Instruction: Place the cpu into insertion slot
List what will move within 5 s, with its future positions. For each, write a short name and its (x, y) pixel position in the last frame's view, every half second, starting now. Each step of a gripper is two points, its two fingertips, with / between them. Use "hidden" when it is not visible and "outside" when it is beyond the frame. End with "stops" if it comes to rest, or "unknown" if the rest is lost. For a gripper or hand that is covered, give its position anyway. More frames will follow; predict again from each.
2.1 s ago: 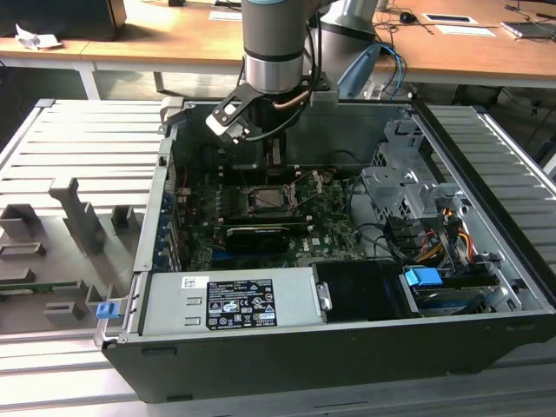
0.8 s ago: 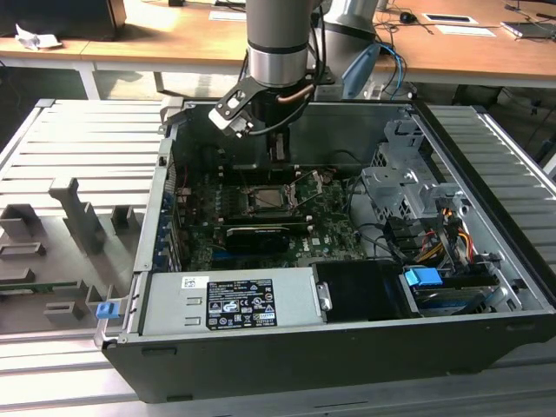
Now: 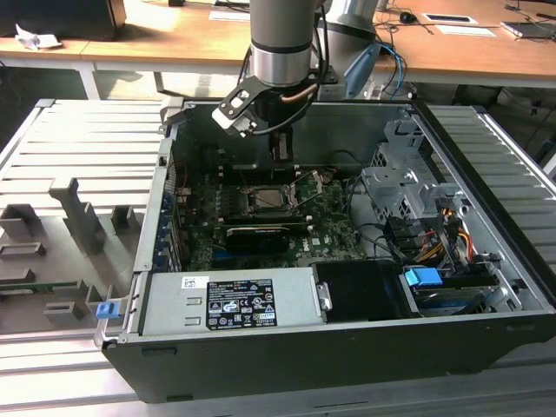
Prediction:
gripper: (279, 179)/(278, 179) (279, 179)/(279, 179) (280, 179)/(280, 179) (280, 179)/(280, 179) (282, 178)/(282, 178) (286, 176)/(286, 176) (288, 175)/(288, 175) (290, 174)/(290, 174) (292, 174)/(292, 174) stops

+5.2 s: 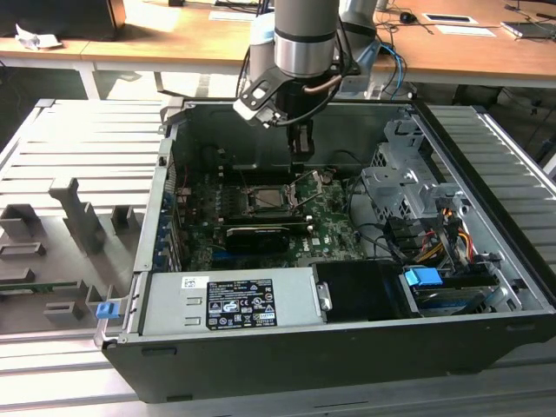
gripper: (296, 173)/(295, 173) (297, 173)/(297, 173) (298, 173)/(298, 172) (299, 172)/(299, 172) (300, 172)/(300, 172) (300, 172)/(300, 172) (301, 172)/(301, 171) (304, 171)/(304, 171) (311, 171)/(311, 171) (317, 171)/(317, 171) (321, 171)/(321, 171)

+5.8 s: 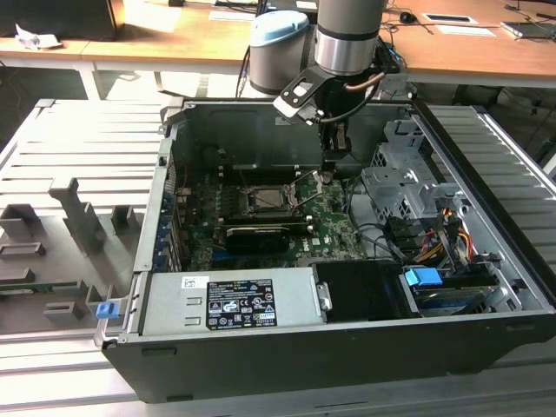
gripper: (327, 171)/(327, 170) (332, 171)/(332, 170) (335, 171)/(335, 170) (337, 170)/(337, 170) (338, 170)/(337, 170) (338, 170)/(338, 170) (339, 170)/(339, 170) (341, 170)/(341, 170) (342, 170)/(342, 170) stops

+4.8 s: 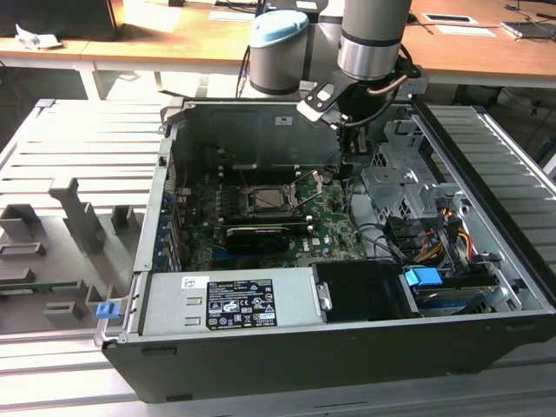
metal CPU socket load plate: (305, 189) (305, 189) (305, 189) (305, 189) (303, 188) (301, 187) (300, 187) (297, 186) stops
gripper: (344, 172)/(344, 172) (344, 174)/(344, 174) (340, 179)/(339, 179) (329, 181)/(329, 181) (326, 181)/(326, 181) (322, 181)/(321, 181) (316, 182)/(316, 181) (311, 182)/(311, 182) stops

